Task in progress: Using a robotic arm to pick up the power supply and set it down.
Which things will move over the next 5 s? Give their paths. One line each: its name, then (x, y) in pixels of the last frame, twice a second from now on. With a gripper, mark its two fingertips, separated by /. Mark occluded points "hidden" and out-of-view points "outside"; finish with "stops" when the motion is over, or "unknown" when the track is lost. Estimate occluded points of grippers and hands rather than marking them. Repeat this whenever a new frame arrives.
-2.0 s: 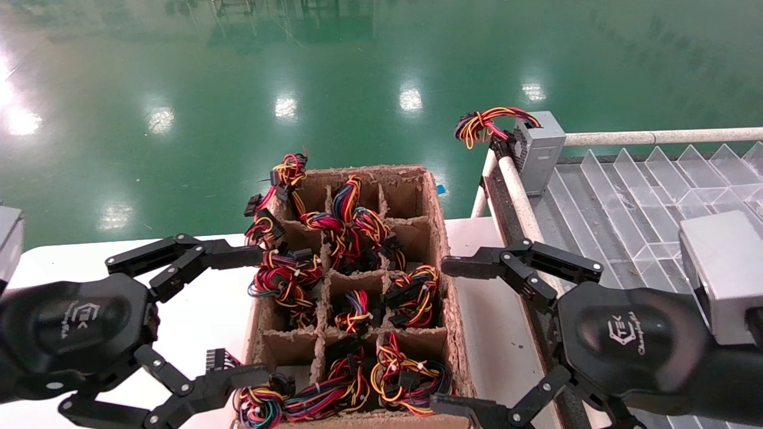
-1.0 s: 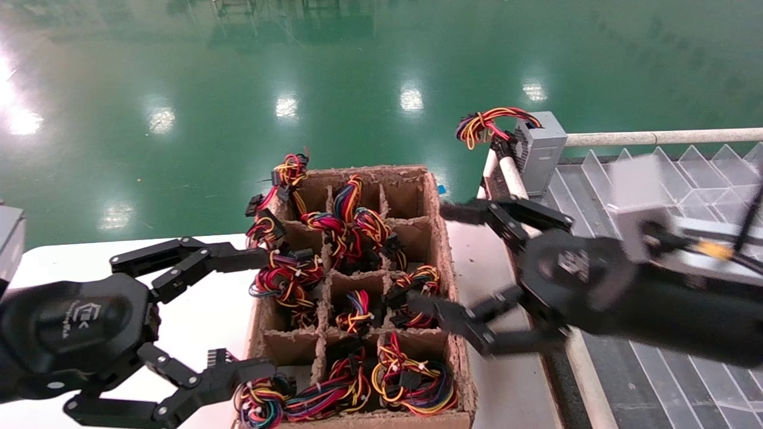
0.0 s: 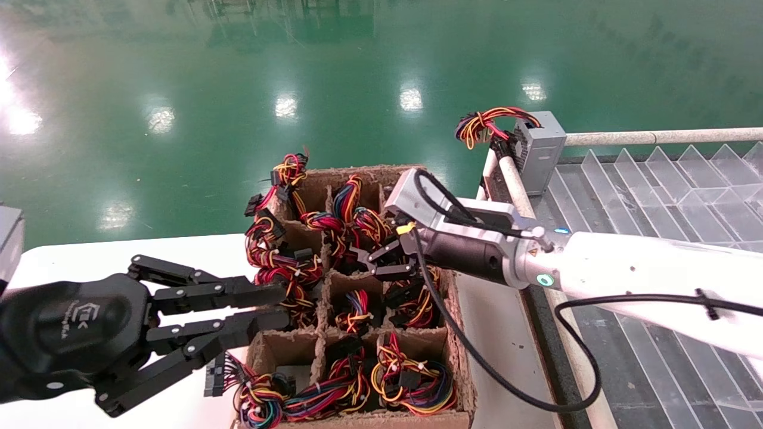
grey power supply with coloured cables: (391, 250) (391, 250) (391, 249) (400, 224) (416, 185) (432, 145) (488, 74) (558, 122) (598, 139) (564, 136) (572, 137)
robot's right gripper: (361, 262)/(385, 214) (363, 262)/(383, 222) (359, 256)/(372, 232) (369, 245)/(374, 237) (384, 174)/(387, 169) (416, 49)/(419, 42) outside (568, 16)/(574, 10) (596, 49)/(602, 44) (575, 55)/(580, 50) (587, 56)/(592, 52)

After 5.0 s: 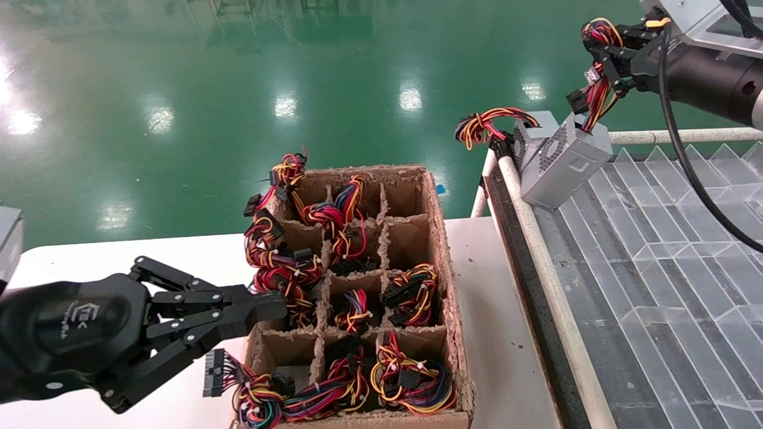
grey power supply with coloured cables: (572, 137) (561, 144) (550, 150) (542, 161) (546, 162) (547, 164) (531, 173) stops
robot's left gripper: (287, 309)/(287, 304) (287, 309)/(287, 304) (287, 309)/(287, 304) (287, 309)/(287, 304) (287, 309)/(287, 304) (287, 309)/(287, 304) (287, 309)/(287, 304) (287, 309)/(287, 304) (287, 310)/(286, 303) (286, 321)/(285, 293) (278, 347)/(276, 272)
robot's right gripper: (587, 56)/(592, 52) (577, 62)/(582, 58) (539, 78)/(543, 73) (520, 94)/(524, 90) (526, 95)/(530, 91) (526, 84)/(538, 71) (510, 79)/(539, 45) (475, 161)/(507, 116) (447, 237)/(473, 185) (430, 315)/(448, 245) (440, 409)/(443, 301)

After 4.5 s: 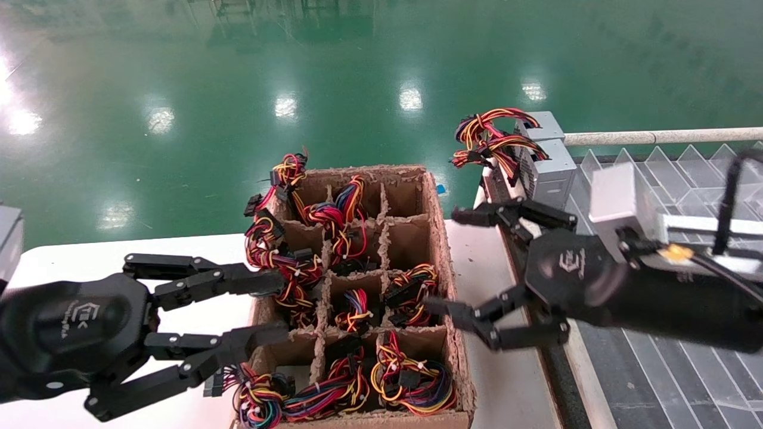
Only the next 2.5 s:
robot's left gripper: (286, 321)/(285, 293) (278, 347)/(276, 272) (267, 367)/(266, 260) (264, 372)/(263, 258) stops
robot's right gripper: (430, 315)/(448, 245) (440, 409)/(443, 301) outside/(446, 311) (444, 422)/(445, 308) stops

